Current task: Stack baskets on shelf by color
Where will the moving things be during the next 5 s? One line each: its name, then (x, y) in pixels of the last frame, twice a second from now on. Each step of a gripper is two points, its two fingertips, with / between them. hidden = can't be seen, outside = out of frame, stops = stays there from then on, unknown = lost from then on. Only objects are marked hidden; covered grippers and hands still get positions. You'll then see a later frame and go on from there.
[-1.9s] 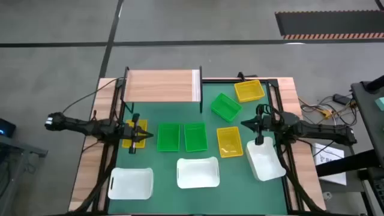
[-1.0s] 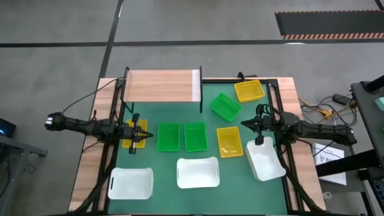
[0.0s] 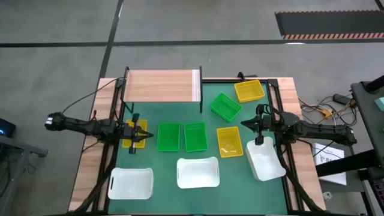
robot's left gripper: (153, 136)/(153, 136) (153, 136)/(153, 136) (153, 135)/(153, 135) (151, 130)/(151, 130) (137, 120)/(137, 120) (135, 119)/(135, 119) stops
robot's right gripper: (240, 124)/(240, 124) (240, 124)/(240, 124) (240, 124)/(240, 124) (240, 128)/(240, 128) (242, 133)/(242, 133) (242, 131)/(242, 131) (243, 121)/(243, 121) (236, 116)/(236, 116) (219, 122)/(219, 121) (214, 139)/(214, 139) (210, 141)/(210, 141)

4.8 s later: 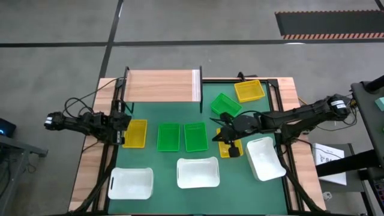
green plastic basket: (196, 137) (196, 137) (196, 137) (196, 137) (195, 138) (194, 137) (189, 121) (183, 102) (179, 85) (182, 80) (182, 80)
robot's right gripper: (212, 140)/(212, 140) (207, 147)/(207, 147) (199, 153)/(197, 147) (196, 156)/(194, 150) (194, 153)/(194, 152) (194, 151)/(194, 151) (190, 146)/(190, 146) (180, 119)/(180, 119) (177, 97)/(177, 97) (180, 93)/(180, 92) (181, 92)/(181, 86)

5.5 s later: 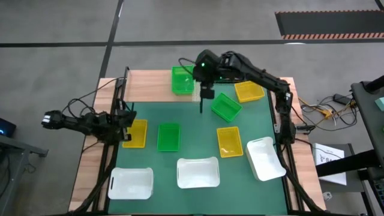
robot's left gripper: (138, 113)/(138, 113) (137, 106)/(137, 106) (137, 106)/(137, 106) (134, 106)/(134, 106) (139, 120)/(139, 120) (155, 125)/(155, 125) (175, 129)/(175, 129) (187, 145)/(187, 145) (160, 151)/(160, 151) (137, 151)/(137, 153) (138, 145)/(137, 151)
robot's right gripper: (200, 81)/(200, 78) (200, 78)/(200, 78) (194, 80)/(194, 79) (198, 81)/(198, 80) (209, 114)/(209, 114) (223, 130)/(223, 129) (236, 128)/(236, 128) (244, 126)/(244, 126) stops

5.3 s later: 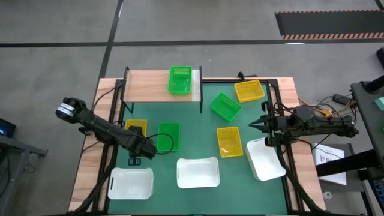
yellow plastic basket: (135, 133) (135, 137) (149, 134) (153, 109) (156, 84) (152, 76) (151, 79) (154, 81) (155, 82) (157, 83) (158, 83)
robot's left gripper: (138, 147)/(138, 151) (140, 149)/(140, 149) (152, 147)/(152, 147) (164, 126)/(164, 126) (161, 97)/(161, 97) (146, 90)/(146, 90) (154, 93)/(154, 94) (156, 93)/(156, 93) (158, 93)/(158, 93) (158, 93)/(158, 94) (161, 90)/(162, 95)

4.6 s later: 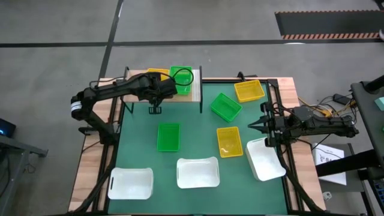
robot's left gripper: (158, 92)/(158, 95) (168, 89)/(169, 94) (184, 91)/(184, 97) (185, 84)/(185, 89) (184, 85)/(184, 90) (187, 90)/(187, 90) (189, 94)/(189, 94) (189, 93)/(188, 95) (173, 91)/(173, 95) (161, 92)/(161, 97) (162, 94)/(162, 95)

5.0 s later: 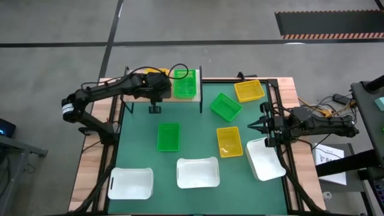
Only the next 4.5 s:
robot's left gripper: (162, 94)/(162, 95) (167, 94)/(167, 94) (169, 95)/(169, 96) (169, 94)/(169, 96) (165, 91)/(165, 95) (183, 140)/(182, 144) (182, 167)/(182, 171) (184, 173)/(184, 177) (197, 180)/(197, 184) (199, 183)/(198, 190)
robot's right gripper: (243, 128)/(243, 128) (243, 128)/(243, 128) (243, 128)/(243, 128) (243, 128)/(243, 128) (243, 128)/(243, 128) (243, 128)/(243, 128) (240, 129)/(240, 129) (236, 134)/(236, 134) stops

